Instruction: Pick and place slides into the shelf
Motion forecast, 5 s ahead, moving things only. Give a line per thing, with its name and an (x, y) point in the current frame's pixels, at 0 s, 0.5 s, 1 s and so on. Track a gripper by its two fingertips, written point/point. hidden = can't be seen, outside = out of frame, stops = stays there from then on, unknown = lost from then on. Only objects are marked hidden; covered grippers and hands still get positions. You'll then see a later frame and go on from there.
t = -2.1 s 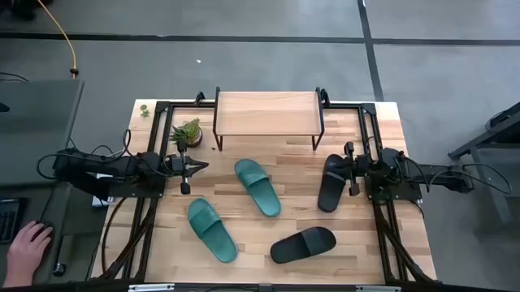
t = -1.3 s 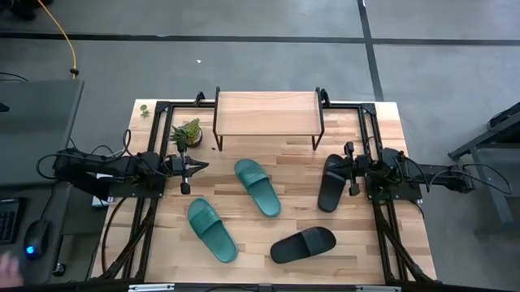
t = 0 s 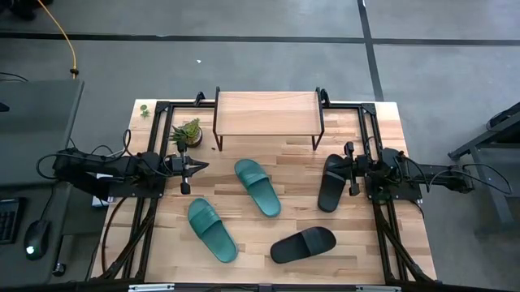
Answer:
robot's left gripper: (209, 165)/(209, 165) (209, 165)/(209, 165) (209, 165)/(209, 165) (209, 165)/(209, 165) (209, 165)/(209, 165) (209, 165)/(209, 165) (208, 160)/(208, 160) (198, 140)/(198, 140) (195, 140)/(195, 140) (203, 143)/(203, 143) (222, 148)/(222, 148)
robot's right gripper: (326, 169)/(326, 169) (326, 169)/(326, 169) (326, 169)/(326, 169) (326, 169)/(326, 169) (326, 169)/(326, 169) (326, 169)/(326, 169) (326, 168)/(326, 168) (329, 162)/(329, 162) (334, 156)/(334, 156) (342, 151)/(342, 151) (334, 146)/(334, 146)

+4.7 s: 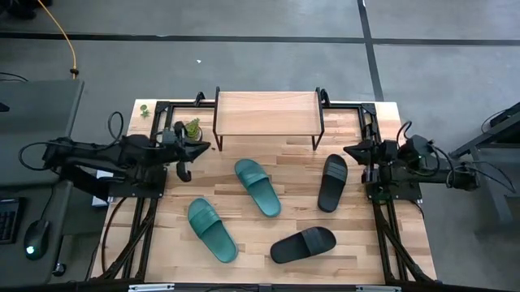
robot's left gripper: (212, 144)/(212, 144) (223, 147)/(223, 147) stops
robot's right gripper: (342, 148)/(342, 148) (328, 140)/(328, 140) (310, 146)/(310, 146) (295, 161)/(295, 161) (287, 166)/(287, 166) (282, 173)/(282, 173) (275, 177)/(275, 176) (269, 186)/(268, 182) (266, 186)/(265, 178) (262, 185)/(261, 176) (261, 181)/(261, 172)

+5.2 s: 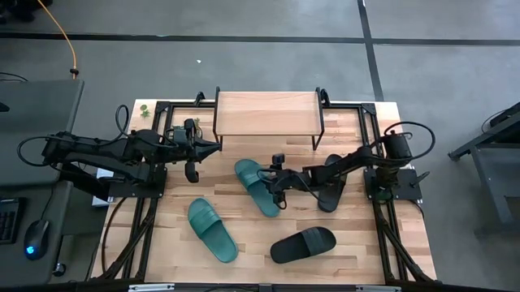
green slide sandal: (258, 187) (258, 187) (258, 187) (259, 186) (260, 186) (261, 185) (264, 184) (266, 183) (268, 174) (269, 163) (272, 150)
robot's right gripper: (261, 180)/(261, 171) (260, 179)/(260, 170) (260, 178)/(260, 174) (260, 176)/(260, 176) (261, 176)/(261, 176) (264, 172)/(264, 172) (264, 170)/(264, 170) (266, 169)/(266, 169) (267, 159)/(267, 159) (272, 147)/(272, 147) (275, 137)/(275, 137)

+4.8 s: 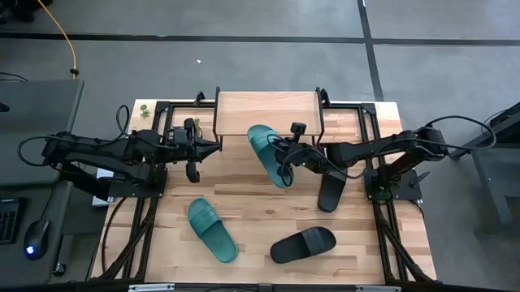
green slide sandal: (270, 156) (275, 141) (284, 126) (291, 114) (293, 109) (295, 108) (297, 109) (301, 109) (304, 110) stops
robot's right gripper: (273, 141)/(273, 140) (281, 127)/(281, 127) (290, 109)/(290, 109) (297, 101)/(297, 101) (301, 95)/(301, 95) (301, 94)/(301, 94) (302, 96)/(302, 96) (309, 96)/(309, 96) (313, 97)/(313, 97) (315, 98)/(315, 98) (313, 101)/(313, 101)

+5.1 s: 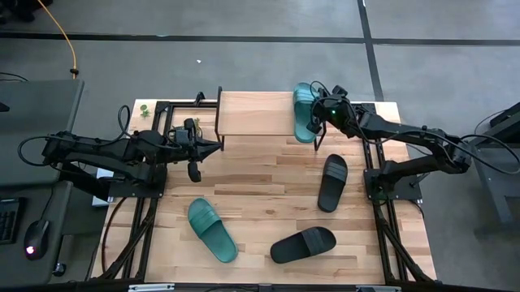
robot's left gripper: (223, 145)/(223, 145) (223, 145)/(223, 145) (223, 145)/(223, 145) (223, 145)/(223, 145) (223, 148)/(223, 148) (223, 158)/(223, 158) (218, 179)/(218, 179) (210, 181)/(210, 181) (207, 184)/(207, 185) (201, 197)/(201, 197) (201, 199)/(201, 199)
robot's right gripper: (313, 102)/(313, 102) (313, 103)/(314, 102) (313, 105)/(318, 99) (313, 107)/(317, 100) (303, 124)/(307, 117) (298, 141)/(300, 134) (296, 153)/(297, 146) (296, 153)/(298, 145) (296, 153)/(298, 145) (296, 156)/(298, 148) (297, 158)/(298, 150)

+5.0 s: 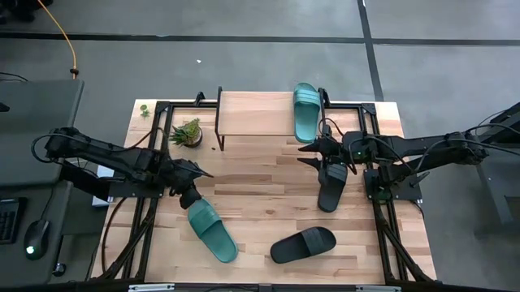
green slide sandal: (212, 230) (212, 230) (212, 230) (214, 233) (214, 234) (215, 235) (220, 233) (232, 220) (240, 199) (247, 183) (252, 182)
robot's left gripper: (201, 199)/(201, 199) (204, 208)/(205, 213) (202, 213)/(204, 221) (205, 216)/(206, 221) (206, 218)/(206, 218) (208, 218)/(208, 218) (215, 219)/(215, 219) (223, 213)/(223, 213) (229, 194)/(229, 194) (236, 175)/(236, 175) (238, 175)/(238, 175)
robot's right gripper: (297, 158)/(298, 150) (297, 159)/(298, 150) (298, 159)/(299, 151) (298, 159)/(298, 151) (298, 159)/(299, 151) (298, 159)/(299, 151) (297, 167)/(297, 158) (290, 171)/(290, 162) (290, 172)/(291, 163) (288, 182)/(289, 171) (276, 187)/(277, 177)

